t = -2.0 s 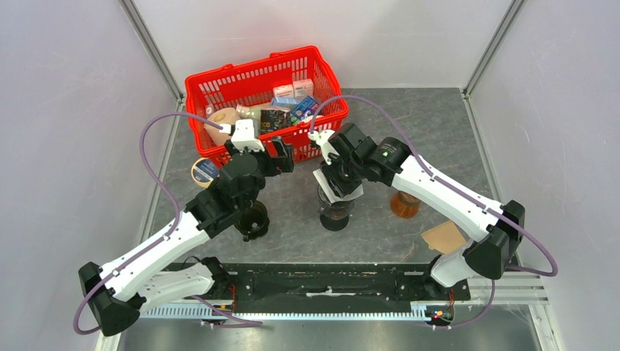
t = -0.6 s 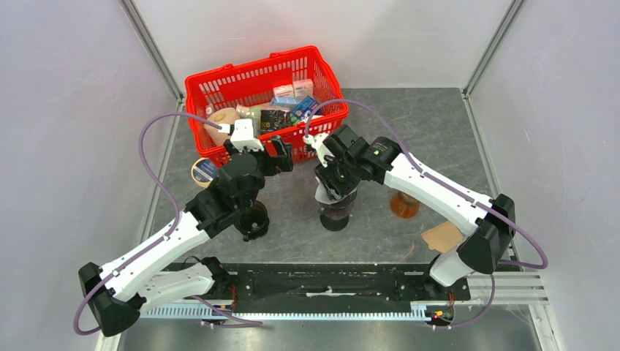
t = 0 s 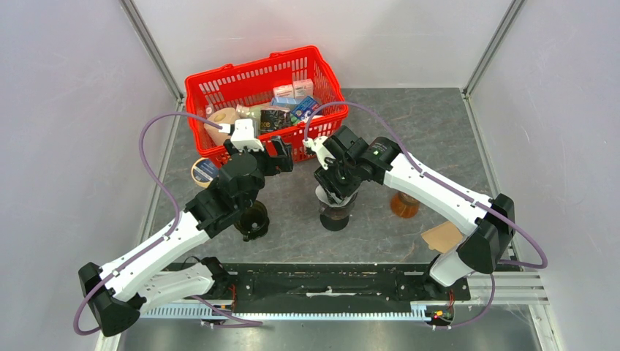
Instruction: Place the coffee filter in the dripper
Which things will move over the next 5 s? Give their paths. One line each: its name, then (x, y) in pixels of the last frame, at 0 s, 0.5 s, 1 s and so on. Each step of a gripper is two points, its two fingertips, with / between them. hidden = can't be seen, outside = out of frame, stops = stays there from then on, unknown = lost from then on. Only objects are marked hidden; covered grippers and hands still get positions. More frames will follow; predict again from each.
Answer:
robot's right gripper: (330, 201)/(340, 191) (331, 201)/(341, 191) (333, 200)/(338, 194) (332, 202)/(337, 196) (332, 202)/(337, 196) (331, 202)/(340, 192) (332, 200)/(337, 194) (332, 200)/(338, 194) (332, 193)/(339, 186) (334, 170)/(357, 154) (393, 134)/(425, 138)

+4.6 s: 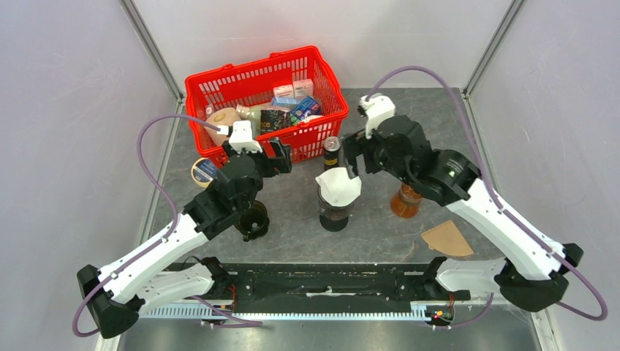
dark green dripper: (252, 219) (252, 219) (252, 219) (252, 219) (252, 219) (252, 219) (253, 217) (253, 210) (253, 196) (259, 173) (278, 134)
robot's left gripper: (258, 147)/(288, 145) (258, 148)/(287, 146) (247, 168)/(276, 162) (221, 209)/(247, 197) (220, 228)/(245, 217) (227, 223)/(241, 214) (238, 214)/(238, 214) (238, 208)/(238, 208) (236, 197)/(236, 197) (241, 177)/(241, 177) (260, 134)/(260, 134)
robot's right gripper: (344, 156)/(374, 143) (403, 136)/(434, 144) (412, 143)/(439, 155) (406, 145)/(432, 156) (404, 146)/(430, 157) (403, 146)/(428, 157) (403, 146)/(428, 157) (401, 146)/(426, 157) (400, 147)/(425, 157) (394, 147)/(419, 157) (392, 131)/(416, 135)

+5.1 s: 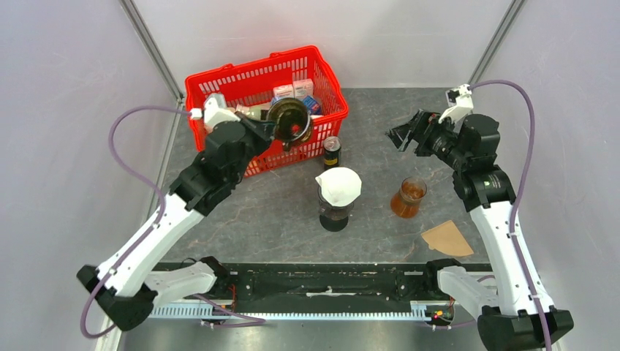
dark green dripper: (290, 121) (323, 121) (352, 123) (366, 135) (373, 142) (387, 150) (408, 165) (413, 176) (416, 180) stops
robot's left gripper: (273, 123)/(273, 123) (315, 114)/(315, 114) (339, 117)/(339, 117) (353, 129)/(353, 129) (350, 133)/(368, 133) (331, 118)/(355, 120) (284, 131)/(308, 128) (282, 137)/(307, 134) stops
robot's right gripper: (387, 130)/(409, 132) (358, 147)/(377, 141) (366, 127)/(388, 129) (374, 132)/(384, 135) (383, 140)/(384, 141) (401, 148)/(402, 149) (423, 166)/(424, 167) (429, 177)/(430, 178) (430, 181)/(431, 182) (431, 182)/(432, 183) (430, 181)/(440, 187)

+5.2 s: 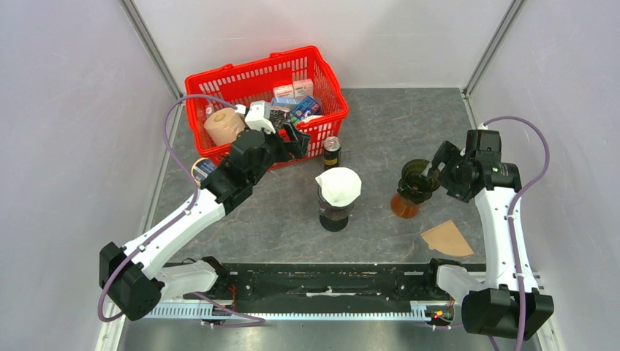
brown paper coffee filter: (447, 239) (447, 239) (447, 239) (447, 239) (448, 237) (452, 224) (459, 203) (445, 157) (376, 155) (352, 162) (349, 163)
robot's left gripper: (284, 138)/(308, 136) (284, 137)/(308, 135) (286, 136)/(310, 134) (285, 135)/(309, 134) (284, 135)/(308, 134) (283, 135)/(307, 133) (283, 135)/(307, 133) (296, 138)/(319, 142) (326, 149)/(340, 160) (341, 158)/(346, 165) (347, 165)/(347, 166)
robot's right gripper: (423, 175)/(447, 191) (440, 159)/(465, 178) (461, 210)/(474, 237) (449, 228)/(459, 255) (451, 229)/(459, 253) (456, 229)/(460, 239) (470, 197)/(472, 203) (456, 146)/(459, 150) (371, 145)/(375, 145) (348, 155)/(351, 152) (344, 155)/(347, 152)

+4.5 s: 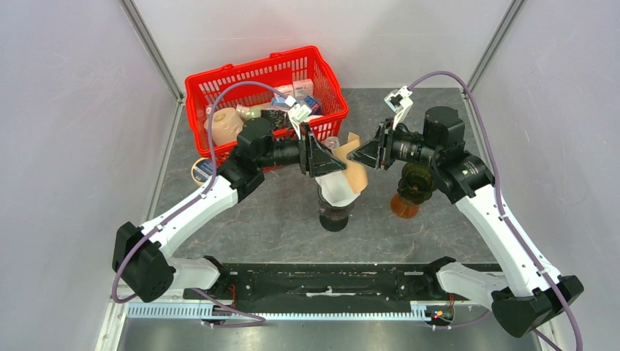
robot's left gripper: (341, 158)/(346, 165) (347, 165)/(347, 165) (347, 166)/(347, 166) (341, 170)/(341, 170) (340, 173)/(340, 173) (339, 173)/(339, 173) (339, 171)/(339, 171) (339, 171)/(339, 171) (339, 172)/(339, 172) (337, 172)/(337, 172) (337, 167)/(337, 167)
robot's right gripper: (348, 155)/(351, 152) (343, 155)/(347, 152) (349, 150)/(368, 139) (375, 153)/(402, 151) (363, 174)/(385, 165) (364, 176)/(385, 165) (363, 176)/(384, 164) (360, 177)/(379, 164) (352, 172)/(370, 160) (373, 167)/(399, 162) (364, 179)/(386, 174)

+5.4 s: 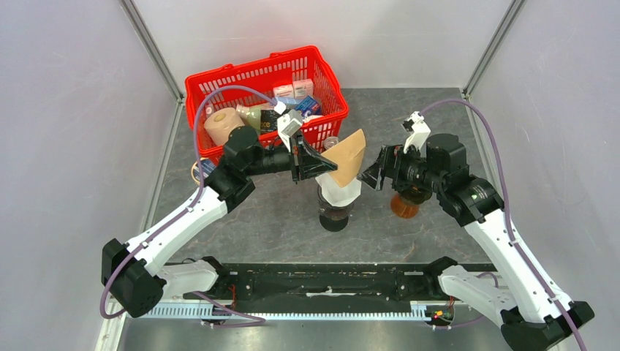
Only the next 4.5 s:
brown paper coffee filter: (345, 157) (346, 159) (345, 159) (345, 161) (346, 160) (347, 159) (354, 145) (365, 140) stops
robot's left gripper: (337, 166)/(337, 166) (337, 165)/(337, 165) (337, 164)/(337, 164) (338, 167)/(338, 167) (338, 166)/(338, 166) (339, 163)/(340, 164) (331, 151)/(341, 163) (340, 143)/(358, 158) stops
robot's right gripper: (359, 175)/(380, 171) (357, 174)/(377, 169) (354, 171)/(373, 163) (344, 162)/(356, 155) (344, 162)/(347, 159) (346, 161)/(346, 161) (355, 147)/(355, 147) (364, 143)/(364, 143) stops

